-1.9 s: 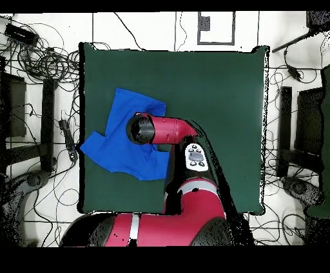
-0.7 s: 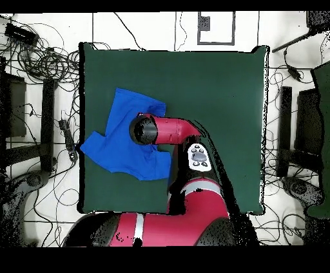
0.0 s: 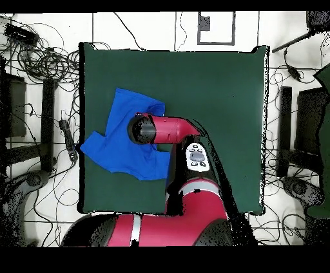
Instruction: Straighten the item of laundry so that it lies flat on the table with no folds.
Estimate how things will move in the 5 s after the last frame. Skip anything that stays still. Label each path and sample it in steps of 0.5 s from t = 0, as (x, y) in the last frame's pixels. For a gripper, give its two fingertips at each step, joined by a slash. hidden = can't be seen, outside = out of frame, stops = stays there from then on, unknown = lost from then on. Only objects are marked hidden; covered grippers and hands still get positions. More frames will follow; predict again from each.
blue T-shirt: (133, 137) (133, 136) (149, 127) (166, 120) (175, 118) stops
gripper: (152, 118)/(152, 118) (158, 114)/(158, 114) (181, 112)/(181, 112) (210, 108)/(210, 108) (214, 101)/(225, 105) (207, 97)/(218, 100) (209, 95)/(220, 98) (230, 110)/(241, 114) (236, 128)/(247, 132) (225, 130)/(236, 134) (213, 132)/(224, 135)

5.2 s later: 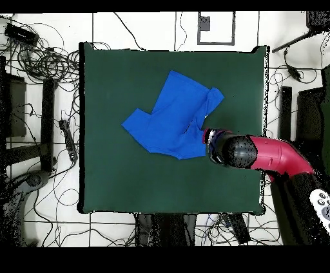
gripper: (210, 133)/(221, 135) (201, 132)/(211, 134) (192, 129)/(203, 131) (188, 131)/(198, 132) (186, 135)/(196, 137) (191, 137)/(201, 138) (198, 139)/(207, 141) (198, 141)/(208, 142) (194, 144)/(203, 145) (195, 144)/(204, 145) (201, 146)/(210, 148)

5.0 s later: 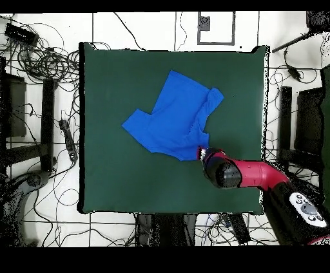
blue T-shirt: (176, 119) (176, 119) (176, 119) (176, 119) (176, 119) (176, 120) (177, 120) (177, 121) (182, 123) (187, 127) (188, 128)
gripper: (201, 146)/(210, 148) (204, 148)/(214, 149) (203, 148)/(213, 149) (203, 149)/(212, 150) (202, 149)/(211, 150) (203, 150)/(207, 150) (204, 150)/(204, 150) (203, 153)/(203, 153) (207, 159)/(207, 159) (217, 160)/(217, 160) (216, 163)/(216, 163)

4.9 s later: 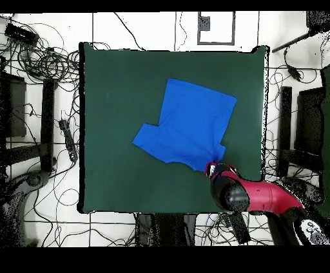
blue T-shirt: (188, 128) (187, 130) (187, 130) (188, 131) (187, 130) (185, 130) (184, 129) (184, 129) (182, 128) stops
gripper: (217, 162)/(217, 162) (210, 168)/(210, 168) (209, 167)/(209, 167) (214, 169)/(214, 169) (210, 167)/(210, 167) (197, 162)/(197, 162) (193, 162)/(193, 162) (191, 160)/(191, 160) (181, 156)/(181, 156) (178, 155)/(178, 155) (173, 152)/(183, 154)

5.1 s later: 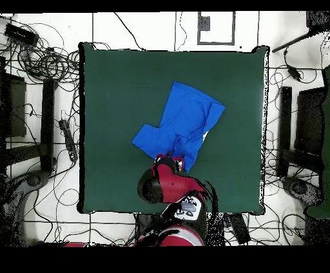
gripper: (173, 152)/(183, 154) (174, 154)/(184, 156) (179, 151)/(189, 154) (182, 150)/(192, 153) (176, 147)/(186, 150) (170, 145)/(180, 147) (169, 143)/(178, 145) (167, 143)/(177, 145) (166, 145)/(176, 147) (164, 149)/(173, 151) (162, 149)/(171, 150)

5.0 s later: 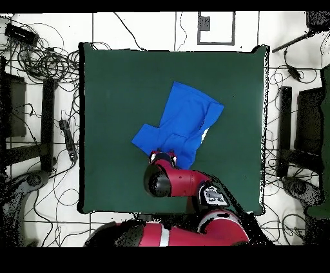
gripper: (161, 149)/(171, 150) (158, 148)/(167, 149) (156, 148)/(166, 149) (156, 148)/(166, 149) (157, 148)/(166, 149) (157, 148)/(166, 149) (162, 148)/(162, 148) (162, 148)/(162, 148) (164, 149)/(164, 149) (184, 156)/(184, 156) (194, 158)/(194, 158)

